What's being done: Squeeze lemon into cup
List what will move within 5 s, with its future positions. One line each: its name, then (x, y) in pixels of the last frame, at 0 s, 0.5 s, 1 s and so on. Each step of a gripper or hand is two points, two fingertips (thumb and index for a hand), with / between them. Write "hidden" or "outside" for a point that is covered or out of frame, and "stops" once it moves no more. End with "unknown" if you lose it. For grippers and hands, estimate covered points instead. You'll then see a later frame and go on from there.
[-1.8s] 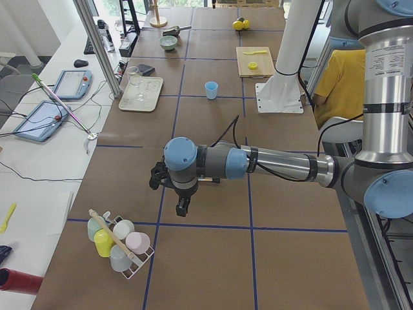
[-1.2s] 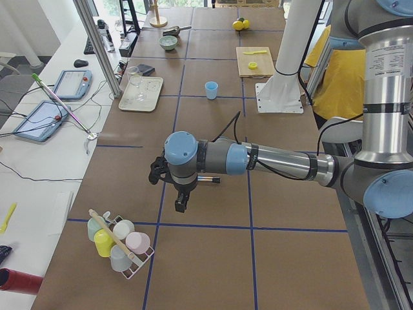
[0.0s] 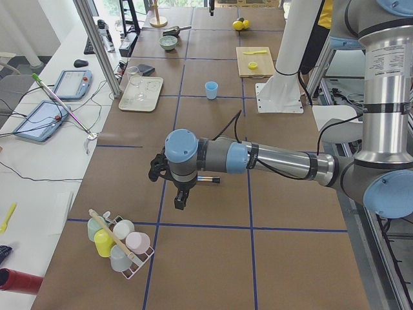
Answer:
robot's left gripper: (183, 205)/(191, 182) (181, 200)/(189, 178) (179, 199)/(189, 177) stops
robot's right gripper: (212, 17)/(211, 14) (218, 29)/(217, 26) (230, 46)/(230, 42) (244, 60)/(243, 54) (249, 65)/(248, 59) (251, 68)/(250, 62) stops

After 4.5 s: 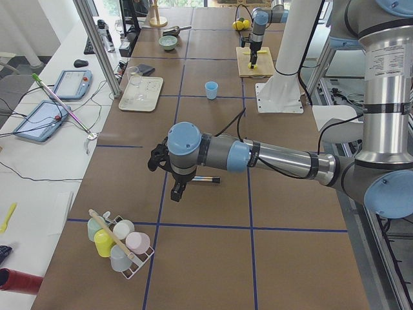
lemon slice: (252, 65) (252, 65) (252, 65) (252, 65) (249, 63) (246, 61) (235, 67) (223, 73) (212, 79) hidden hidden
passer-by's hand: outside outside outside (34, 5)/(35, 8) (38, 9)/(41, 12) (43, 13)/(46, 15) outside outside outside outside outside
robot's right gripper: (251, 70)/(250, 64) (251, 69)/(250, 64) (250, 69)/(249, 65) (249, 68)/(249, 64) (248, 65)/(248, 62) (243, 65)/(243, 63) (228, 72)/(229, 70) (212, 81)/(215, 78) (207, 84)/(210, 81) stops

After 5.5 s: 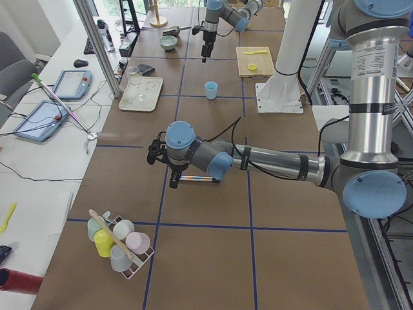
metal muddler with black tip: (198, 179) (198, 179) (198, 179) (198, 179) (198, 179) (198, 179) (198, 172) (197, 157) (196, 142) (199, 107) (202, 72)
robot's left gripper: (175, 184)/(181, 164) (177, 182)/(181, 166) (181, 184)/(185, 169) (183, 184)/(186, 170) (185, 184)/(188, 171) (186, 185)/(188, 175) (186, 184)/(188, 176) (186, 178)/(187, 173) (184, 142)/(186, 137) (190, 89)/(193, 85) (193, 62)/(197, 59)
robot's right gripper: (204, 63)/(208, 59) (205, 47)/(208, 42) (207, 45)/(209, 39) (207, 44)/(209, 39) (207, 45)/(209, 39) (207, 45)/(209, 39) (207, 45)/(209, 39) (207, 45)/(210, 39) (207, 43)/(209, 38) (206, 40)/(208, 36) (204, 37)/(207, 32)

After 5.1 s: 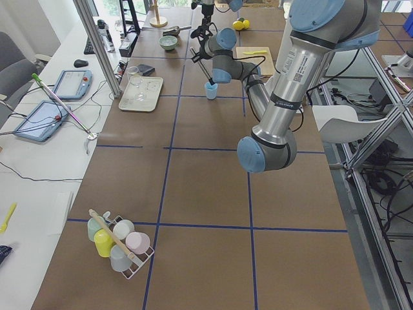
metal muddler with black tip: (202, 66) (203, 68) (204, 70) (206, 73) (208, 77) (209, 77) (210, 72) (207, 68) (200, 73) (193, 77) (190, 92)
robot's left gripper: (194, 60)/(198, 57) (198, 59)/(201, 57) (198, 63)/(200, 60) (200, 68)/(202, 65) (202, 72)/(205, 69) (204, 73)/(206, 70) (204, 67)/(207, 65) (202, 52)/(206, 50) (195, 49)/(198, 47) (182, 59)/(186, 58) (179, 86)/(181, 83)

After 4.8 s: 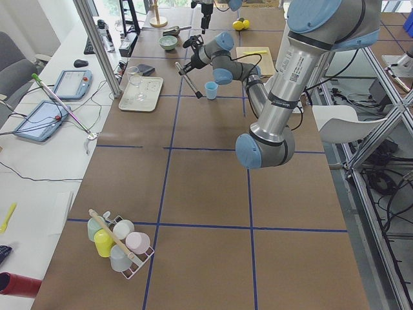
metal muddler with black tip: (189, 80) (192, 111) (195, 142) (197, 172) (198, 175) (198, 177) stops
passer-by's hand: outside outside outside outside outside outside outside (64, 11)/(62, 16) (68, 17)/(68, 21) (73, 23)/(73, 26) (73, 23)/(73, 26)
robot's left gripper: (180, 75)/(183, 73) (179, 114)/(181, 109) (184, 162)/(185, 158) (186, 176)/(187, 172) (186, 179)/(187, 175) (187, 179)/(188, 175) (188, 181)/(189, 177) (188, 181)/(189, 177) (188, 181)/(189, 177) (187, 184)/(189, 173) (180, 173)/(184, 158)

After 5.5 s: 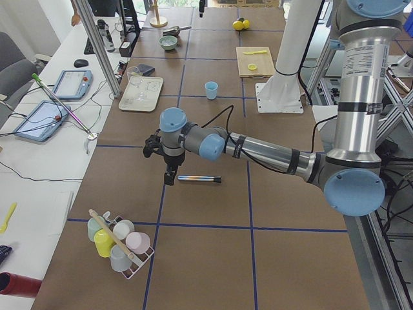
robot's left gripper: (171, 185)/(179, 167) (181, 209)/(188, 187) (190, 211)/(195, 188) (189, 207)/(194, 185) (189, 209)/(195, 187) (189, 210)/(194, 188) (188, 214)/(195, 192) (185, 219)/(194, 197) (187, 220)/(195, 198) (188, 223)/(195, 200) (191, 227)/(196, 204)
robot's right gripper: (201, 19)/(202, 14) (205, 8)/(203, 3) (207, 7)/(206, 2) stops

